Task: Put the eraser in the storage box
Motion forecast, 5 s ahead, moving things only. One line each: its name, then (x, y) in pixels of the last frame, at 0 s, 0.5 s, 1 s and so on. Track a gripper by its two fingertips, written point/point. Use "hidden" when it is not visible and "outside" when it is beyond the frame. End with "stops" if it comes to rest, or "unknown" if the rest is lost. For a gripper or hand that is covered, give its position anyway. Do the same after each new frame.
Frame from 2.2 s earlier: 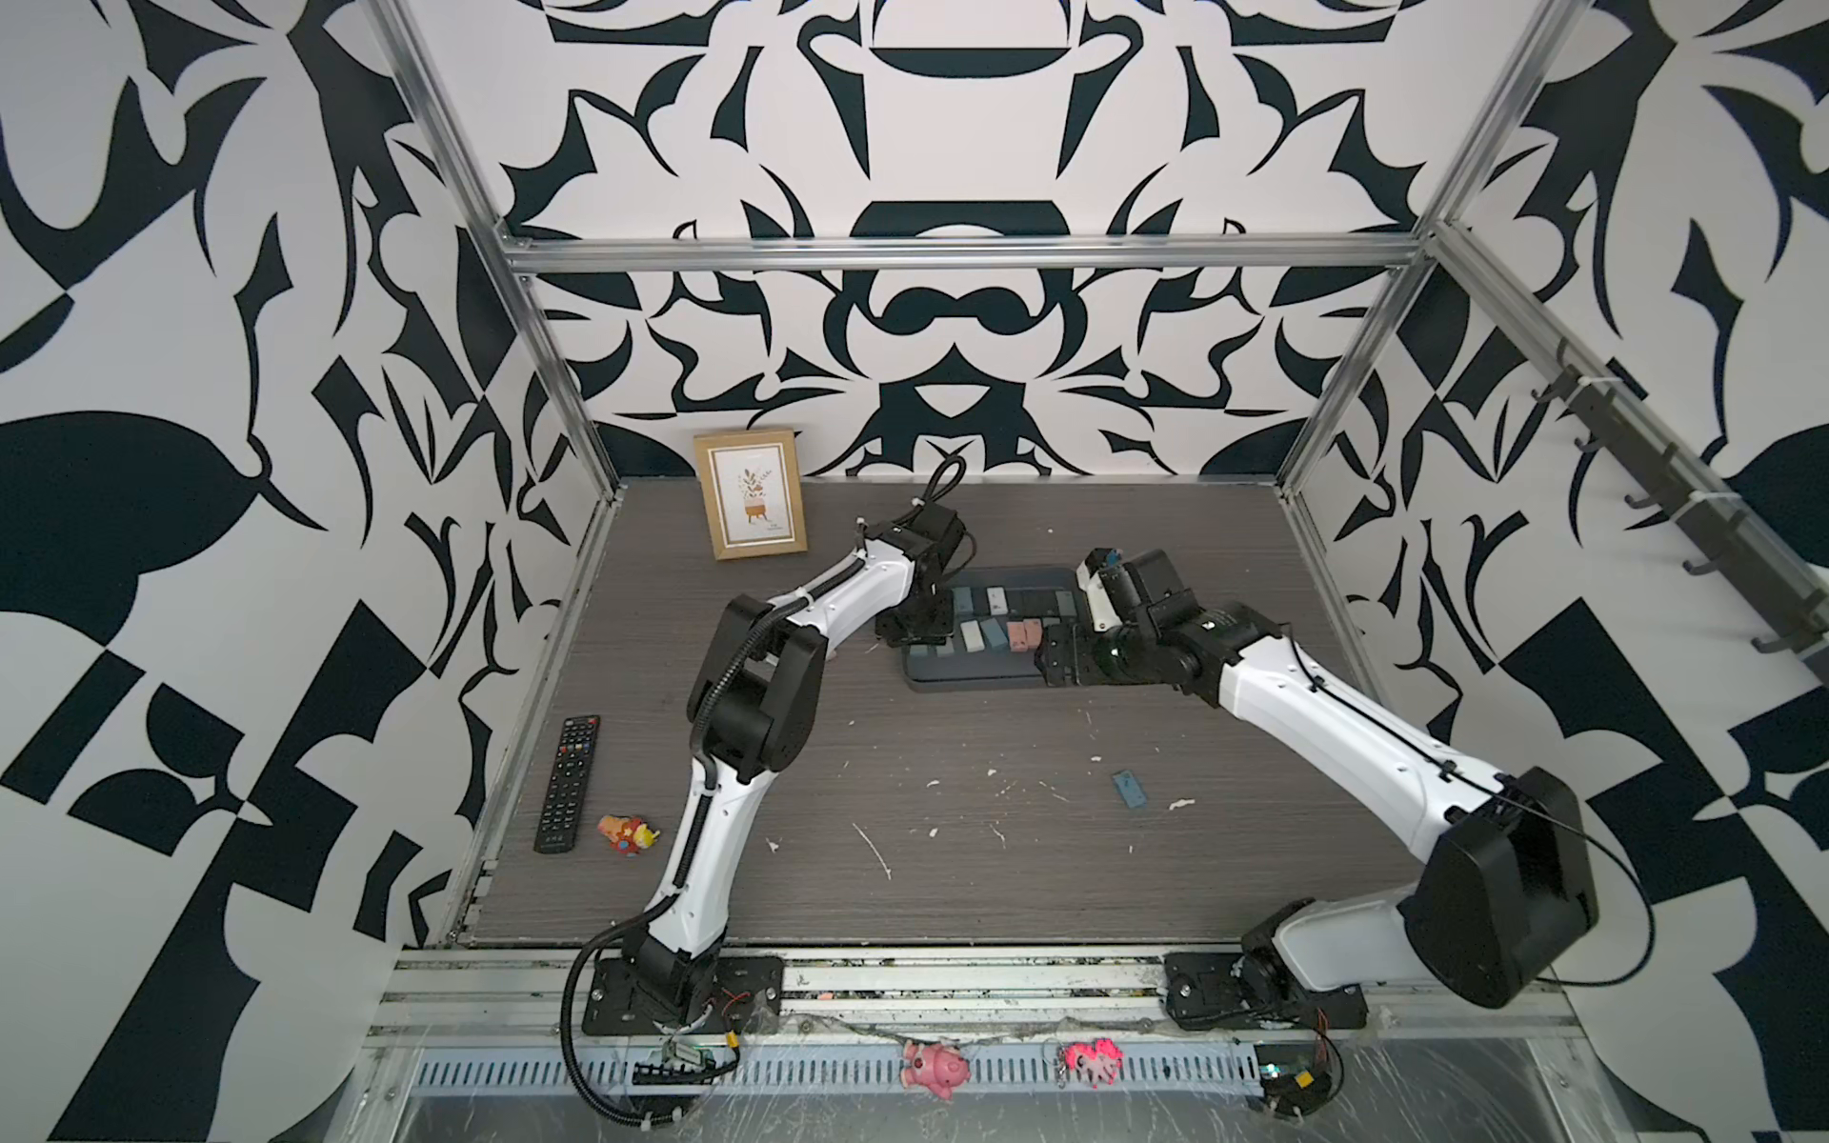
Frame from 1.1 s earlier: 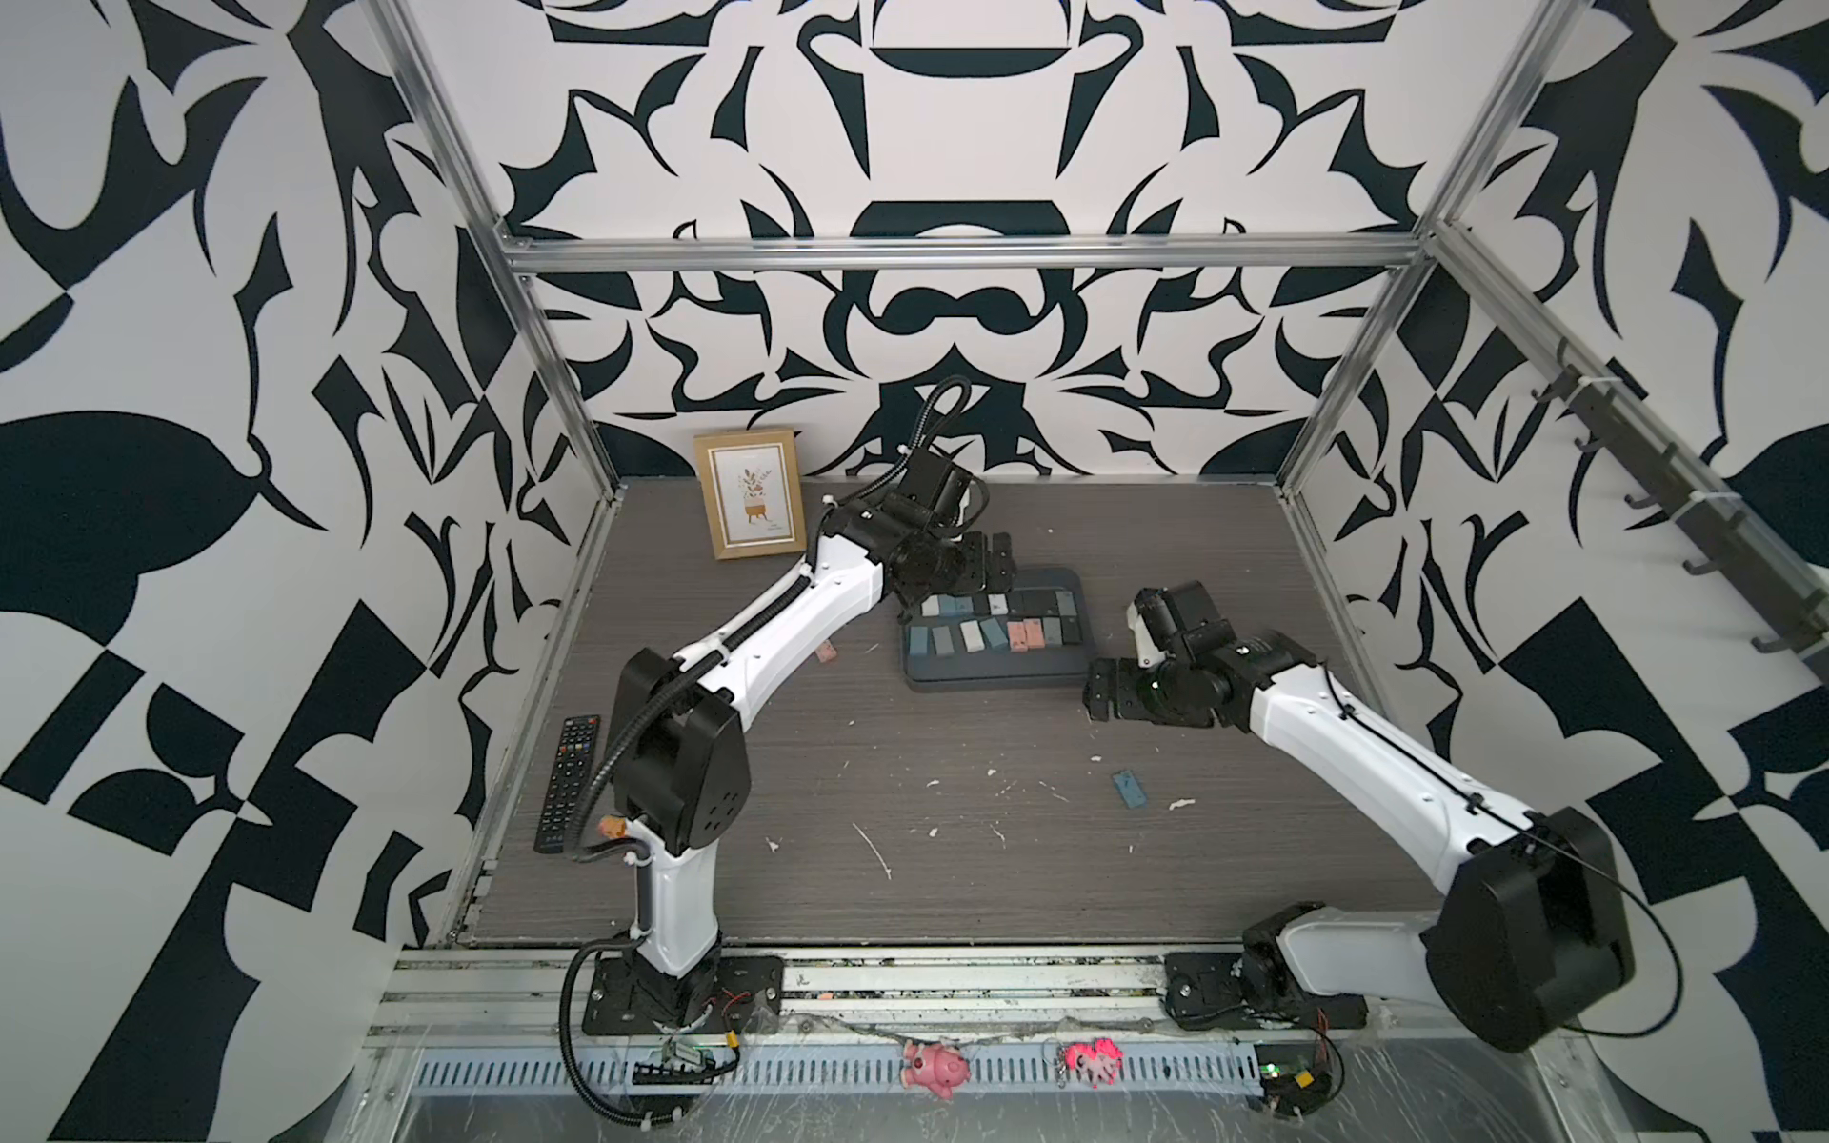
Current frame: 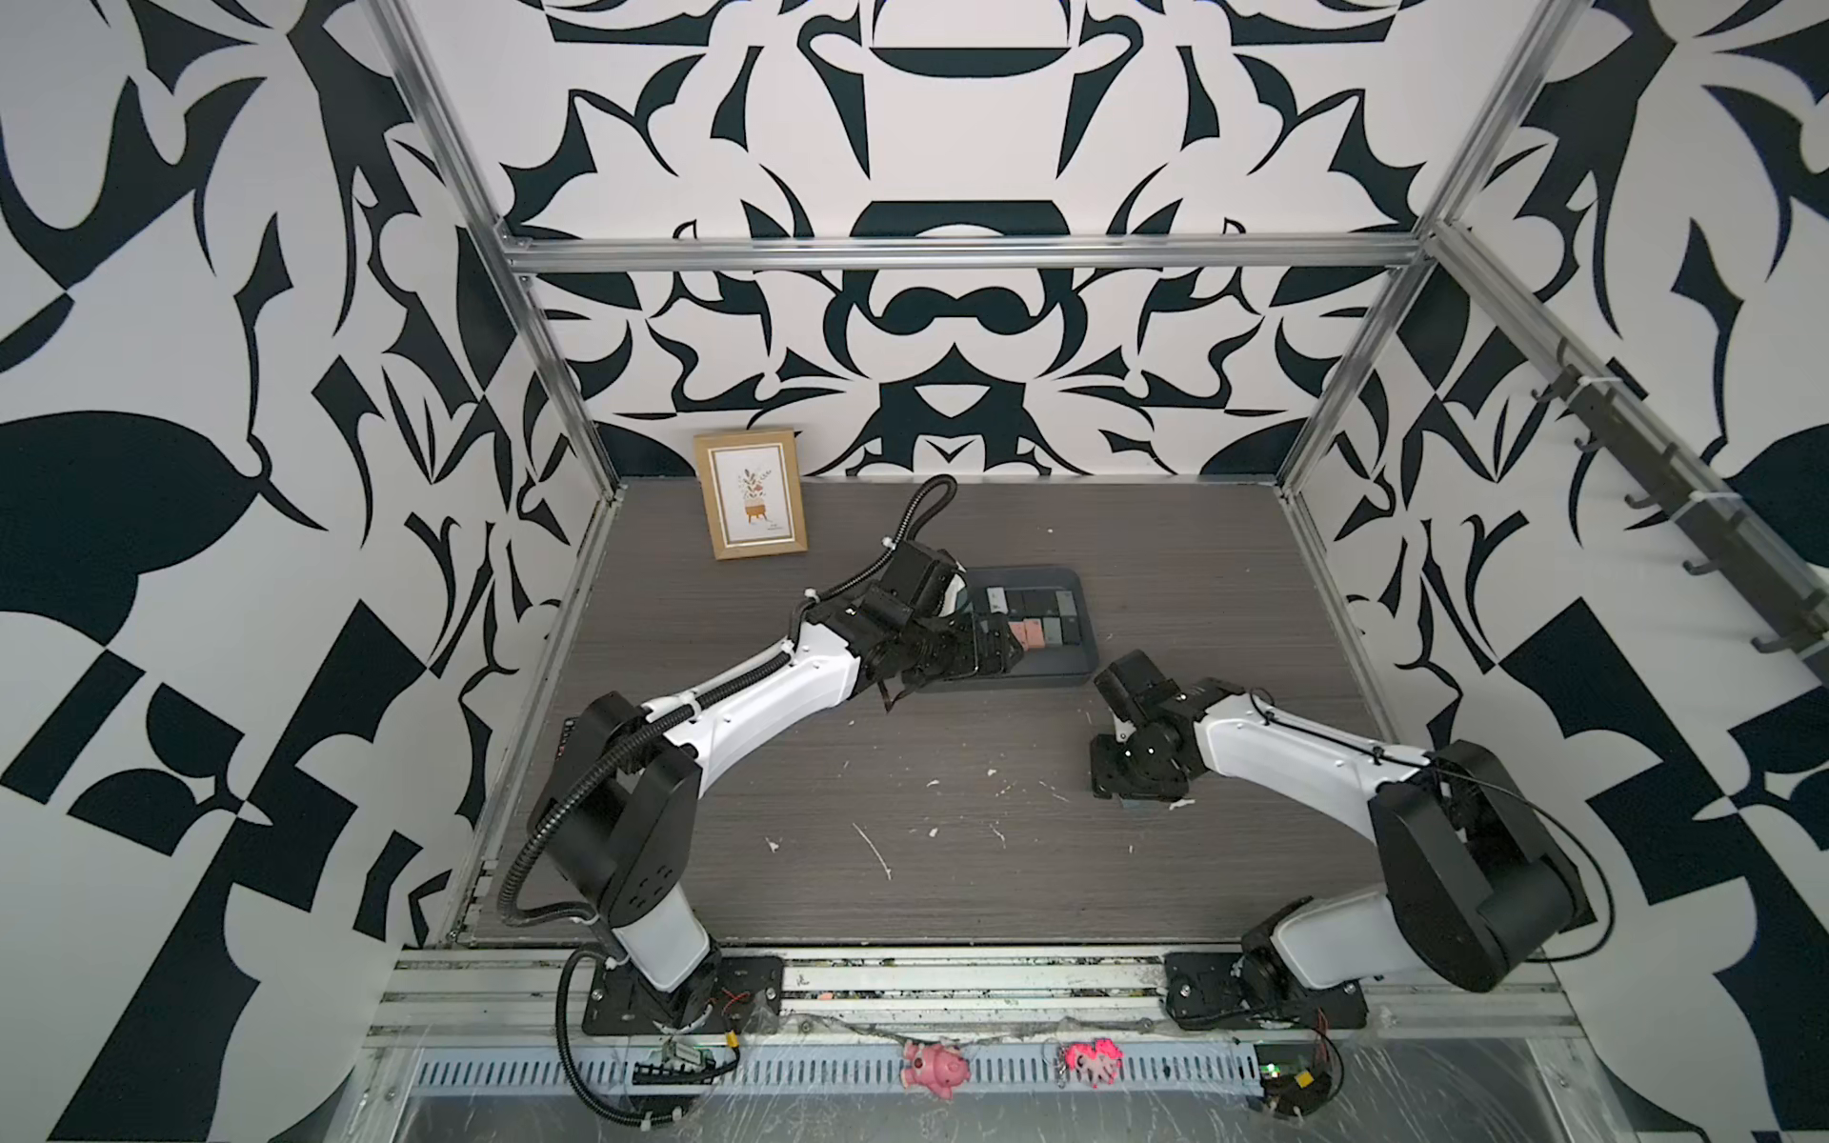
robot's left gripper: (956, 667)/(1021, 654) (958, 666)/(1023, 652) (942, 666)/(1007, 651) (912, 654)/(975, 633) (913, 653)/(972, 632) (919, 656)/(976, 635) (919, 656)/(976, 635) (918, 656)/(976, 636) (909, 648)/(970, 629) (818, 604)/(885, 581) (754, 648)/(813, 612)
robot's right gripper: (1095, 786)/(1136, 789) (1106, 787)/(1127, 789) (1072, 710)/(1089, 711) (1035, 635)/(1052, 639) (1049, 629)/(1062, 640) (1059, 648)/(1068, 662) (1054, 657)/(1063, 674) (1049, 650)/(1061, 674) (1052, 640)/(1067, 670) (1041, 587)/(1078, 636) (958, 540)/(1024, 557)

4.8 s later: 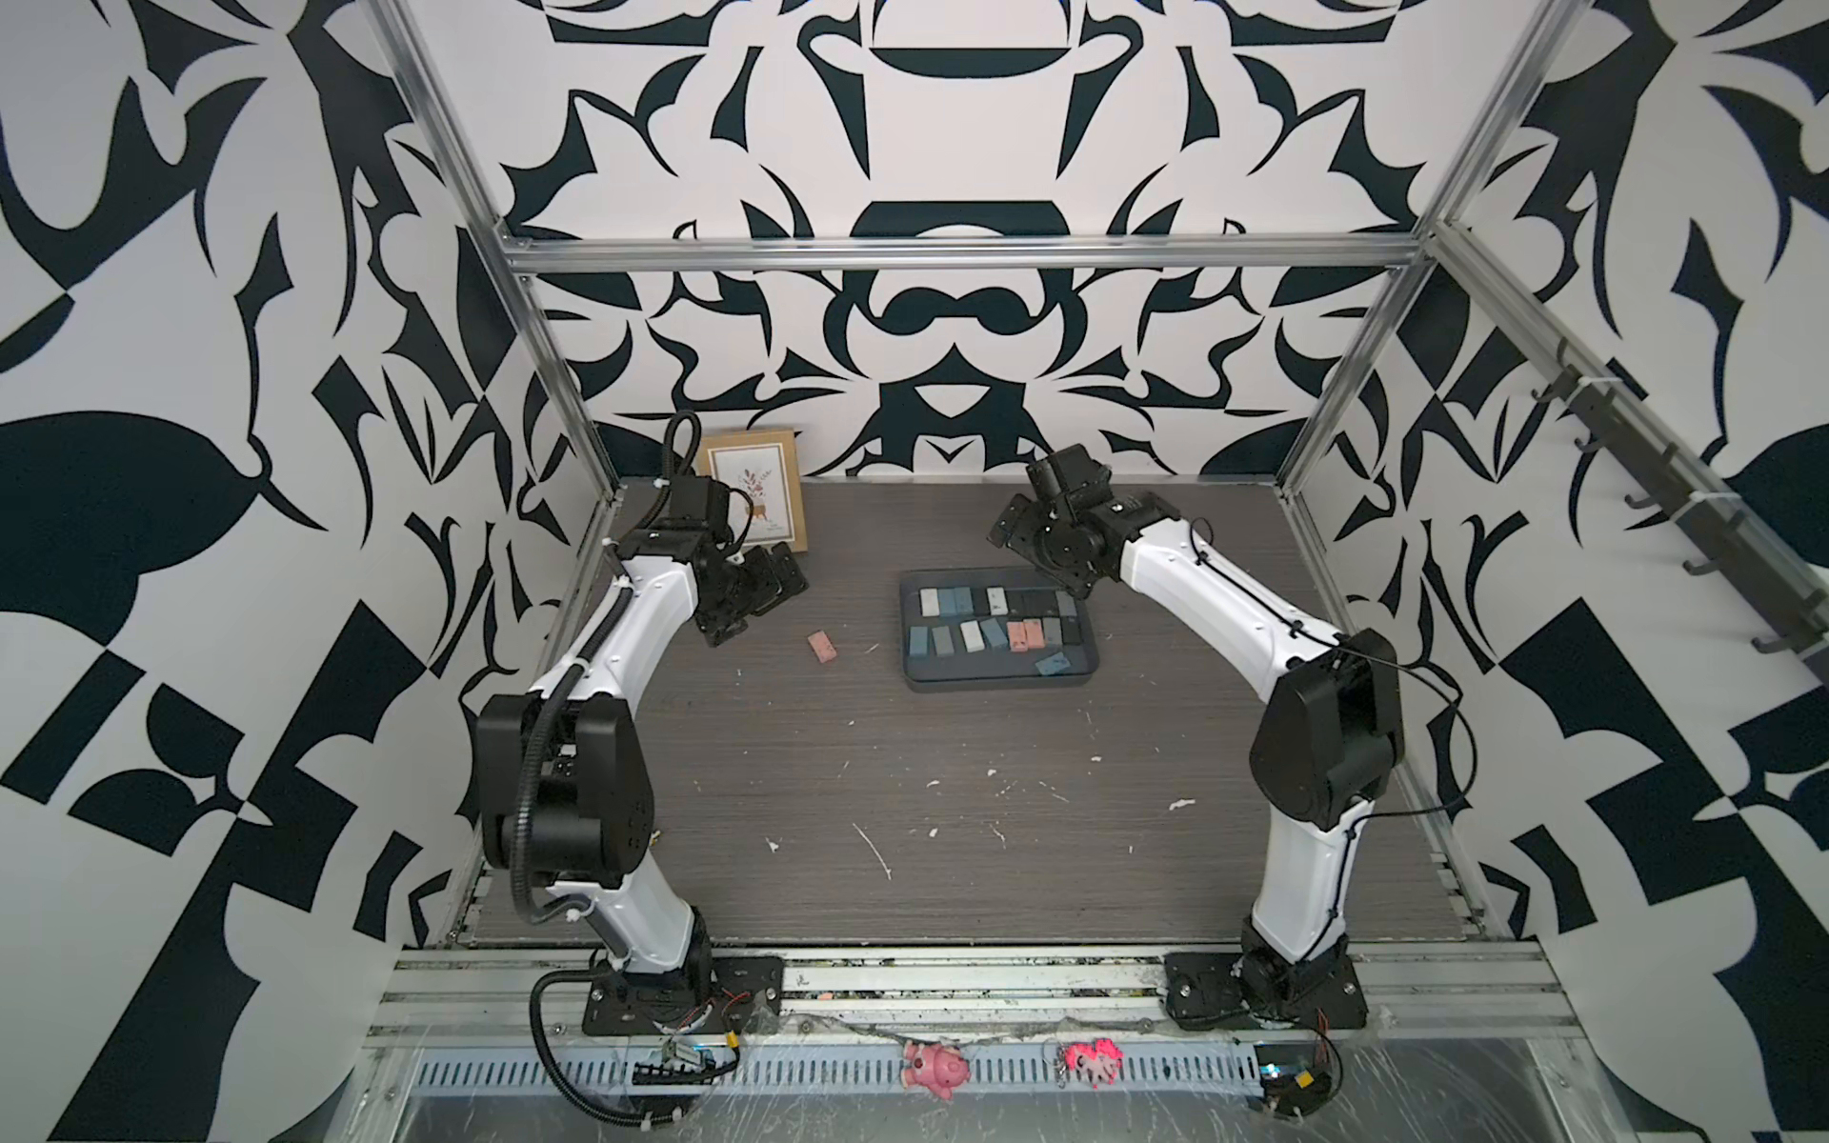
pink eraser: (823, 646) (823, 646) (823, 646) (817, 646) (820, 646) hidden hidden hidden hidden (972, 669) (972, 669)
robot's left gripper: (749, 623)/(809, 586) (768, 651)/(826, 624) (787, 657)/(837, 638) (804, 650)/(833, 646) (827, 644)/(843, 648) (948, 604)/(960, 617) (965, 636)/(975, 650) (966, 655)/(976, 670) (959, 641)/(982, 676) (945, 544)/(1000, 595) (646, 629)/(723, 613)
robot's right gripper: (998, 533)/(1055, 572) (951, 587)/(1019, 587) (969, 583)/(1039, 580) (990, 589)/(1061, 588) (1030, 578)/(1102, 584) (1098, 572)/(1164, 599) (1144, 585)/(1205, 622) (1141, 588)/(1201, 626) (1140, 586)/(1200, 625) (1181, 573)/(1246, 610) (1209, 654)/(1284, 677)

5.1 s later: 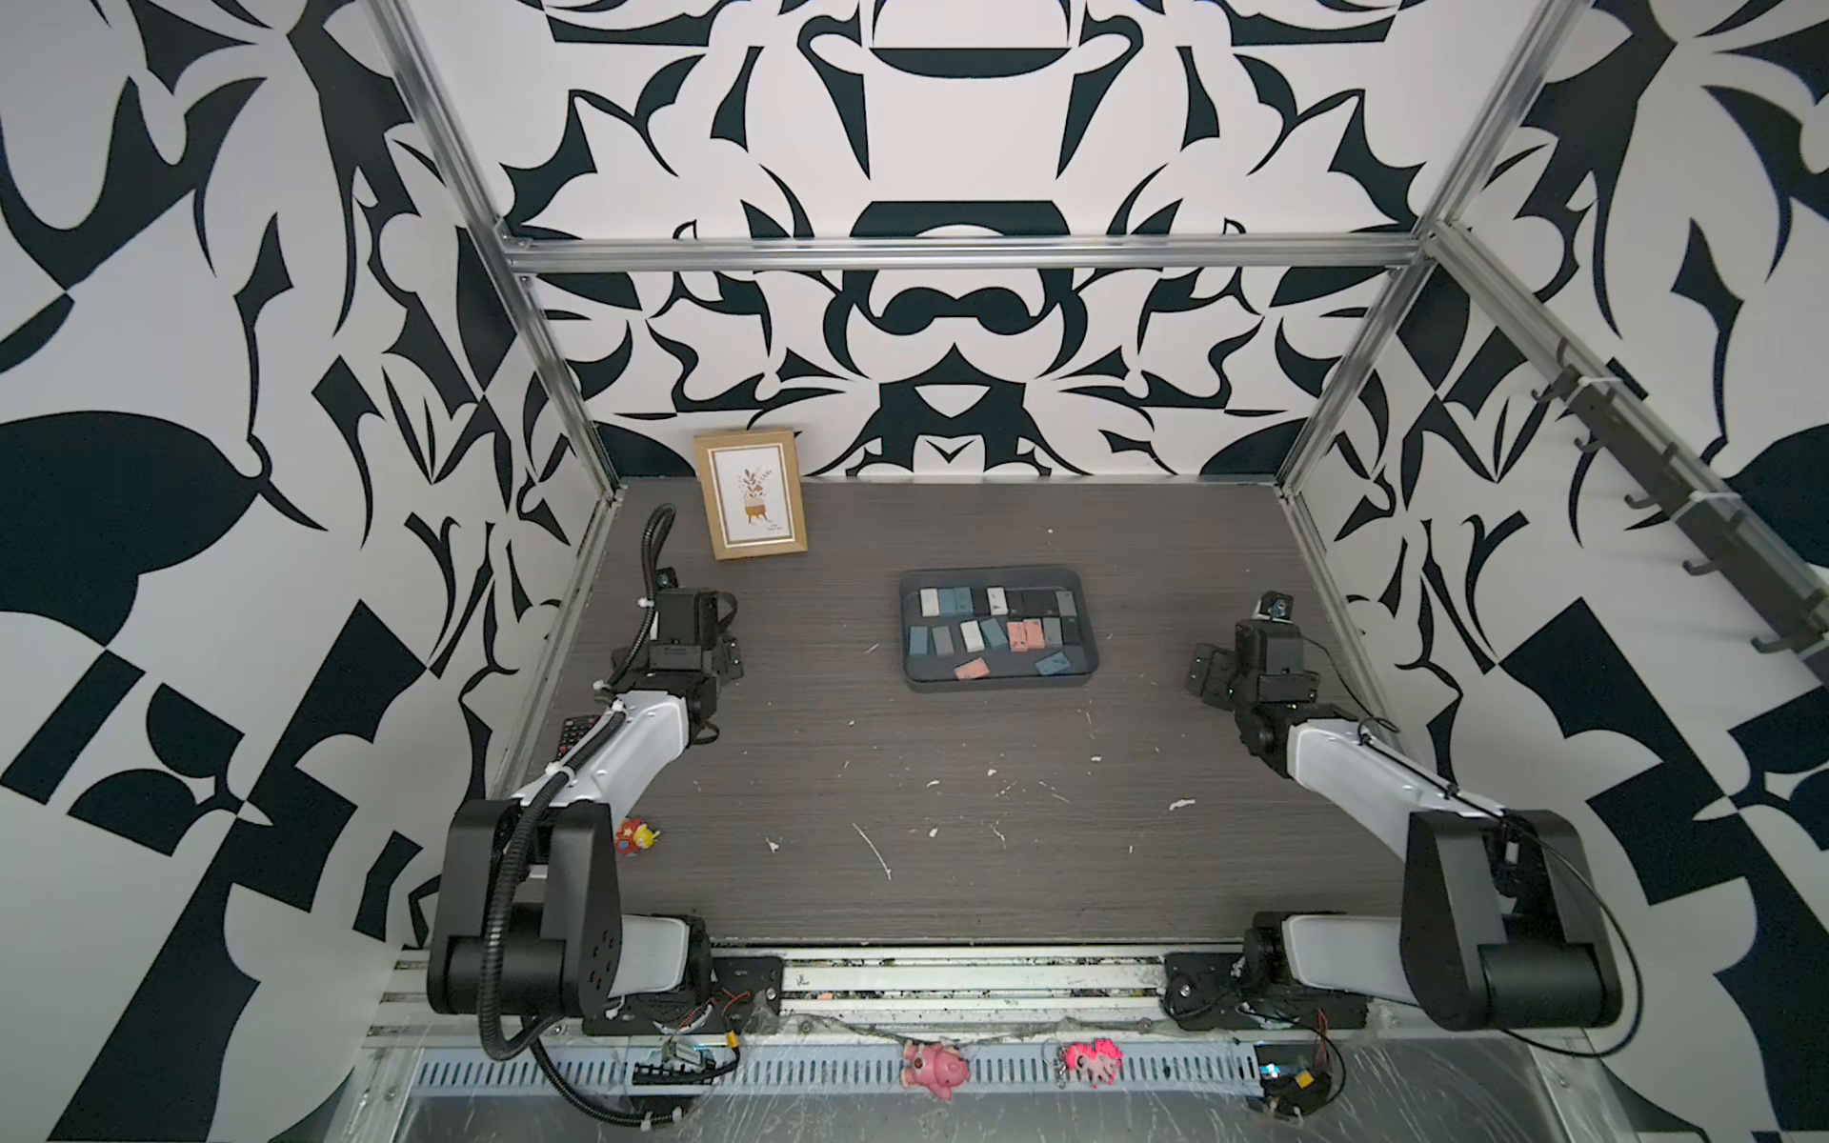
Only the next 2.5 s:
robot's left gripper: (636, 661)/(712, 643) (664, 678)/(736, 664) (681, 652)/(753, 643) stops
robot's right gripper: (1206, 660)/(1281, 681) (1176, 674)/(1247, 686) (1162, 658)/(1232, 665) stops

